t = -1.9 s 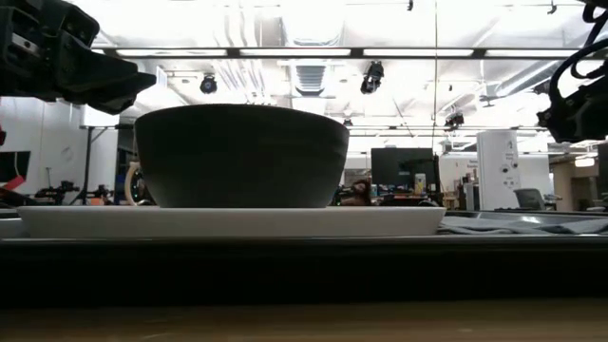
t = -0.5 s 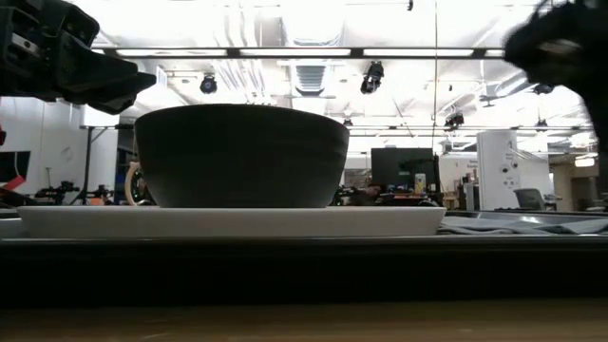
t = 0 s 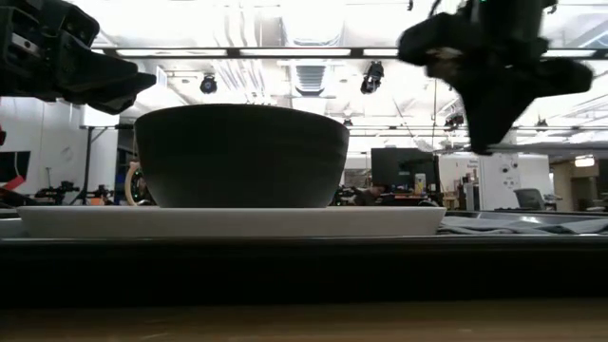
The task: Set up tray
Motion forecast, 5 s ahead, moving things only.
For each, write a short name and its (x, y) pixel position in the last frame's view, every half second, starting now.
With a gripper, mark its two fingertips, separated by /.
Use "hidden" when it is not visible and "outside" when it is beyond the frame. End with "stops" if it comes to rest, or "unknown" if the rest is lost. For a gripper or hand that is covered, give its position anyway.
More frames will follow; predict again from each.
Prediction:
fork with gray handle: (518, 149) (475, 194) (466, 194) (473, 211) (480, 222) stops
robot's right gripper: (482, 155)/(483, 155) (432, 192)/(433, 192) (422, 191)/(423, 191) (416, 190)/(428, 191) (401, 187)/(426, 191) (389, 184)/(411, 189) (349, 153)/(372, 163) (436, 153)/(458, 163) (486, 186)/(509, 193) (491, 185)/(514, 192) (551, 194)/(571, 196)

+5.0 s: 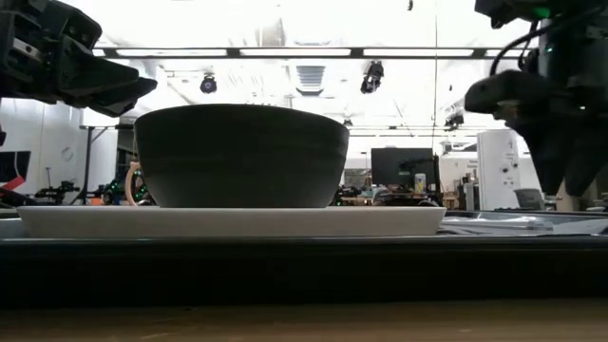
robot's right gripper: (551, 194)/(571, 196) (531, 186)/(540, 188) (583, 165)/(587, 169) outside outside outside outside outside (550, 125)/(551, 126) (471, 168)/(473, 168) (469, 187)/(470, 188)

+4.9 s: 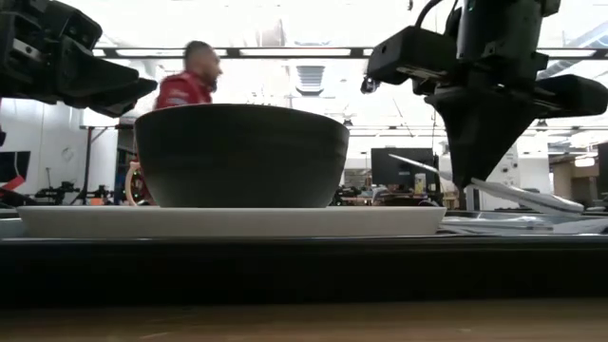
knife with gray handle: (494, 188) (500, 205) (507, 221) stops
robot's right gripper: (468, 184)/(469, 185) (502, 214)/(504, 214) (490, 225)/(491, 225) (481, 231)/(497, 232) (469, 195)/(498, 201) (570, 177)/(602, 185) outside outside outside outside outside

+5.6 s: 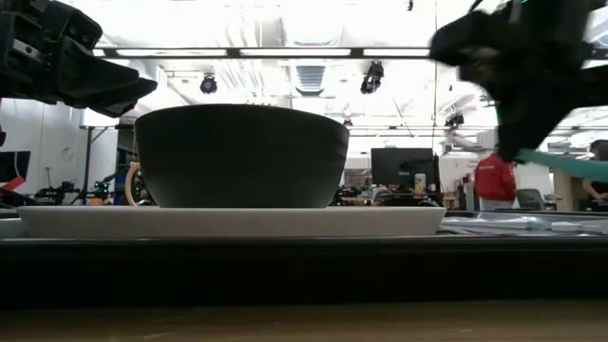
spoon with teal handle: (543, 160) (523, 195) (530, 219) (529, 224) stops
robot's left gripper: (152, 90)/(140, 83) (152, 90)/(139, 83) (152, 90)/(140, 83) (152, 90)/(140, 83) (152, 90)/(140, 83) (152, 90)/(140, 83) (152, 90)/(140, 83) (153, 81)/(141, 73) (146, 57)/(132, 49) (140, 53)/(127, 43) (138, 55)/(125, 45)
robot's right gripper: (511, 162)/(514, 163) (487, 196)/(490, 196) (502, 230)/(509, 231) (483, 222)/(506, 224) (397, 138)/(419, 150) (328, 69)/(337, 75) (324, 111)/(332, 111) (358, 97)/(362, 101) (415, 83)/(415, 89) (445, 62)/(442, 70) (467, 54)/(463, 64)

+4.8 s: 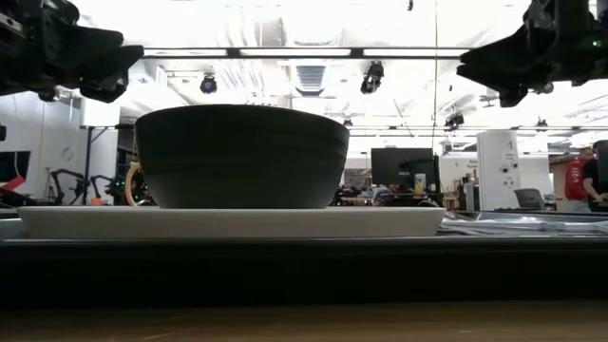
robot's left gripper: (139, 54)/(125, 45) (139, 55)/(125, 46) (139, 56)/(125, 47) (143, 74)/(129, 66) (146, 96)/(132, 89) (147, 114)/(133, 109) (146, 124)/(132, 119) stops
robot's right gripper: (458, 61)/(455, 71) (495, 26)/(485, 37) (500, 50)/(488, 60) (530, 67)/(508, 74) (528, 75)/(506, 82) stops

